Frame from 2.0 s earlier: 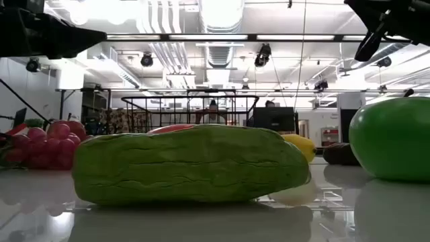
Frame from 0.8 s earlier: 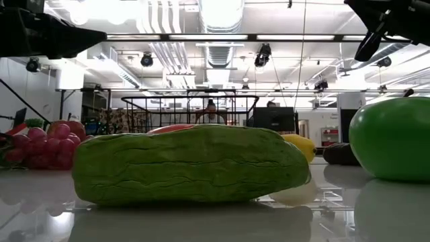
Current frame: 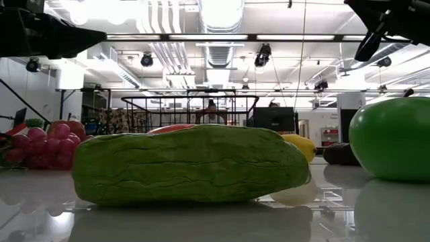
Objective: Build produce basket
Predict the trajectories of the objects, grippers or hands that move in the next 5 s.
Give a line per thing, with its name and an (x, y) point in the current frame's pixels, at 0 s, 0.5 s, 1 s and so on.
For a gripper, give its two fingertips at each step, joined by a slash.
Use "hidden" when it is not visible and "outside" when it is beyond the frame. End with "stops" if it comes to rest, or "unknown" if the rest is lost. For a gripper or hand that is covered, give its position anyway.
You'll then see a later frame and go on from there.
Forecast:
robot's left gripper: (106, 44)/(106, 44) (106, 44)/(106, 44) (106, 44)/(106, 44) (106, 43)/(106, 44) outside outside outside outside (184, 25)/(183, 18) (184, 72)/(179, 59) (187, 98)/(182, 90)
robot's right gripper: (337, 9)/(337, 9) (337, 9)/(337, 9) (337, 9)/(337, 9) (337, 9)/(337, 9) (333, 17)/(333, 17) (320, 55)/(320, 55) (316, 36)/(316, 36) (316, 37)/(316, 37) (316, 37)/(316, 37) (315, 42)/(315, 42) (314, 42)/(314, 42)

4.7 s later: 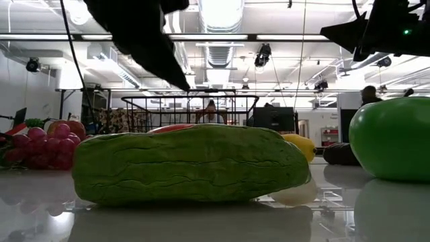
red-orange mango: (180, 144) (180, 144) (182, 138) (190, 109) (196, 88) (194, 99) (193, 111) (188, 119) (182, 126) hidden hidden
robot's left gripper: (184, 86)/(178, 76) (192, 113)/(189, 106) (189, 145)/(186, 146) (193, 123)/(190, 120) (207, 74)/(199, 72) (199, 91)/(196, 93) (193, 112)/(194, 114) (189, 126)/(191, 129) (187, 130)/(190, 133) (186, 130)/(189, 133) (195, 87)/(198, 86)

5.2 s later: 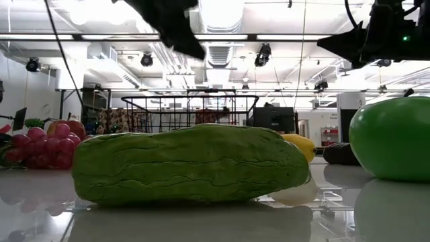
yellow lemon: (292, 150) (292, 150) (292, 150) (292, 150) (292, 150) (292, 150) (292, 150) (292, 150) (291, 149) (282, 130) (247, 96)
robot's left gripper: (202, 54)/(203, 48) (194, 23)/(189, 12) (191, 18)/(190, 11) (189, 23)/(190, 18) (187, 28)/(187, 27) (178, 31)/(175, 27) (161, 24)/(154, 18) (151, 14)/(144, 6) (152, 18)/(146, 10) stops
robot's right gripper: (313, 54)/(313, 54) (313, 44)/(313, 45) (287, 30)/(286, 33) (291, 55)/(290, 59) (305, 66)/(305, 70) (329, 70)/(335, 77) (297, 112)/(317, 115) (279, 134)/(300, 136) (286, 154)/(302, 153) (287, 145)/(297, 145) (253, 89)/(256, 98)

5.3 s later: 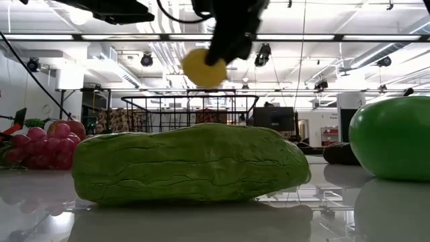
yellow lemon: (204, 68) (202, 82) (214, 107) (221, 123) hidden hidden hidden hidden hidden hidden hidden
robot's left gripper: (153, 18)/(146, 11) (153, 18)/(146, 10) (153, 18)/(146, 11) (153, 18)/(146, 11) (153, 18)/(146, 11) (153, 19)/(146, 12) (161, 23)/(156, 16) (165, 23)/(161, 14) (167, 29)/(164, 11) (160, 38)/(160, 14) (112, 67)/(128, 61)
robot's right gripper: (206, 66)/(208, 74) (202, 85)/(205, 86) (216, 108)/(219, 107) (225, 125)/(227, 121) (224, 125)/(228, 120) (220, 110)/(224, 106) (215, 70)/(216, 70) (226, 61)/(225, 64) (242, 58)/(241, 62) (250, 68)/(247, 69) (253, 72)/(249, 73)

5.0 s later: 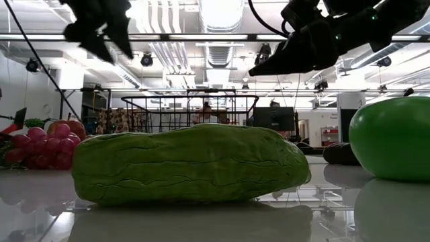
robot's left gripper: (112, 67)/(128, 61) (80, 89)/(99, 91) (63, 108)/(82, 116) (55, 116)/(74, 126) (57, 123)/(77, 132) (60, 124)/(75, 131) (67, 122)/(79, 127) (70, 124)/(75, 127) (71, 120)/(76, 122) (74, 120)/(75, 120) (79, 115)/(79, 115)

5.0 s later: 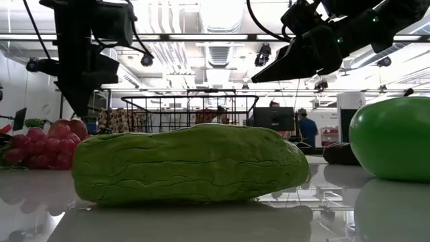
red apple: (69, 136) (70, 136) (70, 136) (70, 136) (70, 136) (70, 137) (75, 128) (99, 103) (148, 104) (173, 111) (172, 118)
robot's left gripper: (78, 114)/(78, 114) (93, 89)/(93, 89) (78, 92)/(83, 91) (55, 110)/(81, 114) (61, 120)/(88, 126) (58, 126)/(84, 133) (63, 124)/(83, 129) (103, 78)/(118, 79) (167, 81)/(178, 80) (166, 105)/(178, 108) (160, 115)/(172, 119)

